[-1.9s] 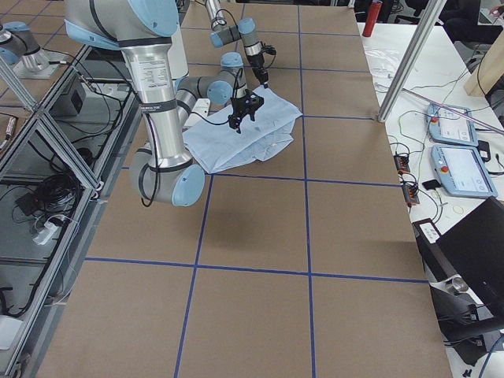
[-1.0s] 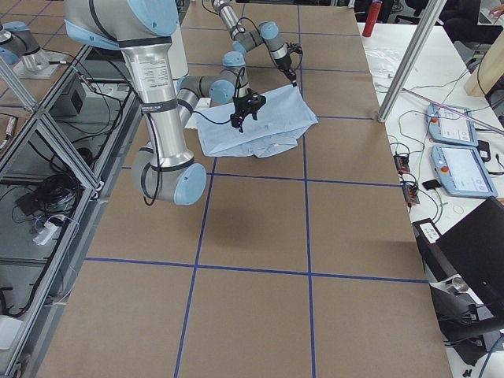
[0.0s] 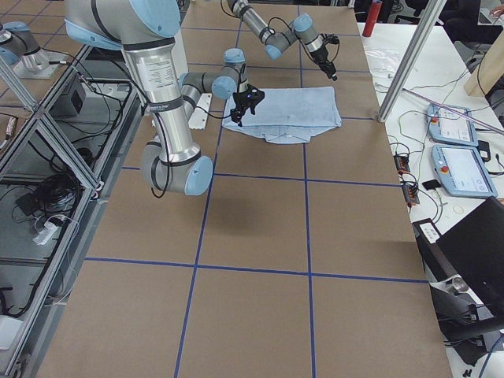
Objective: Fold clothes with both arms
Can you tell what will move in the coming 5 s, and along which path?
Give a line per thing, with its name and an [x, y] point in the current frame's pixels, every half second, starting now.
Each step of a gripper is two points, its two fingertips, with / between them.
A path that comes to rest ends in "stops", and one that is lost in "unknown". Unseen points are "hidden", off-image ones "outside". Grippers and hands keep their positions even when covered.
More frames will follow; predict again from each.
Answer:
robot's left gripper: [332, 78]/[336, 80] [317, 68]/[323, 69] [314, 67]/[321, 68] [314, 67]/[320, 68] [313, 66]/[319, 68] [313, 65]/[319, 66] [309, 63]/[314, 64] stops
robot's right gripper: [253, 116]/[241, 127] [238, 117]/[232, 128] [235, 121]/[235, 132] [243, 127]/[245, 137] [251, 130]/[252, 141] [251, 122]/[247, 134] [247, 112]/[234, 122] [239, 115]/[224, 122] [237, 119]/[222, 125] [233, 120]/[219, 126] [232, 122]/[219, 126]

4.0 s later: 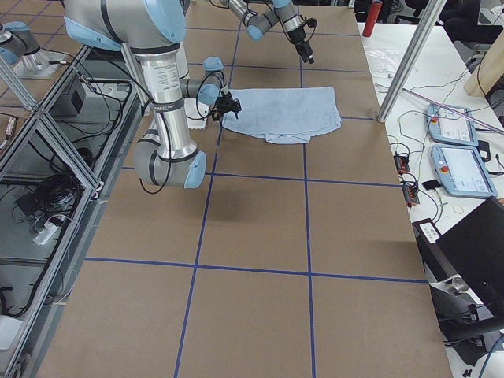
robot's left gripper: [307, 63]/[313, 64] [307, 63]/[313, 64] [307, 63]/[312, 64] [306, 63]/[312, 64] [302, 66]/[308, 67] [261, 81]/[269, 82] [231, 88]/[239, 89] [229, 90]/[237, 92] [228, 91]/[234, 93] [230, 92]/[233, 93] [231, 89]/[231, 89]
robot's right gripper: [236, 119]/[222, 125] [233, 120]/[219, 126] [232, 122]/[220, 126] [228, 124]/[226, 124] [228, 122]/[228, 122] [225, 121]/[225, 121] stops

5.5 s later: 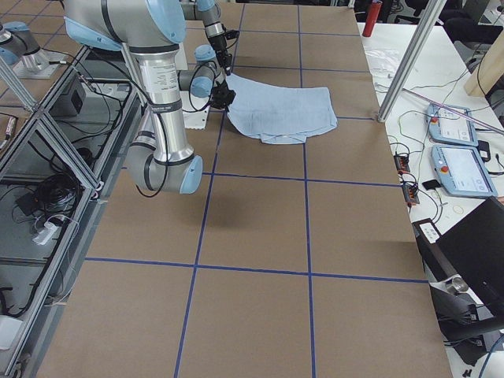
light blue shirt: [280, 111] [287, 112] [294, 113] [300, 114] [304, 114] [306, 114] stops
robot's left gripper: [230, 77]/[230, 77] [251, 69]/[251, 69] [285, 73]/[285, 73] [306, 77]/[306, 77] [319, 82]/[319, 82] [322, 84]/[322, 84] [324, 83]/[324, 83] [326, 81]/[330, 82] [325, 79]/[331, 81] [319, 74]/[322, 77] [316, 56]/[315, 61]
robot's right gripper: [227, 112]/[227, 112] [249, 104]/[249, 104] [283, 105]/[283, 105] [311, 110]/[311, 110] [326, 112]/[326, 112] [331, 116]/[331, 116] [333, 117]/[333, 117] [339, 112]/[333, 116] [344, 106]/[331, 117] [334, 115]/[324, 127] [330, 140]/[324, 155]

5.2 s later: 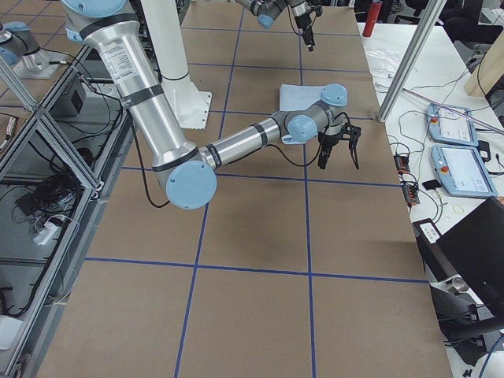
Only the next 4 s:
long thin grabber stick: [455, 111] [455, 111] [455, 111] [455, 112] [454, 113] [455, 109] [455, 104] [474, 61] [490, 28]
robot's left gripper: [314, 48]/[312, 53] [306, 23]/[302, 29] [304, 9]/[298, 15] [301, 4]/[295, 11] outside/[294, 7] outside/[292, 4] stops
robot's right gripper: [329, 150]/[323, 167] [310, 175]/[306, 195] [290, 200]/[288, 222] [286, 206]/[284, 230] [286, 207]/[284, 231] [285, 209]/[283, 234] [285, 209]/[282, 234] [281, 211]/[278, 236] [279, 206]/[276, 231]

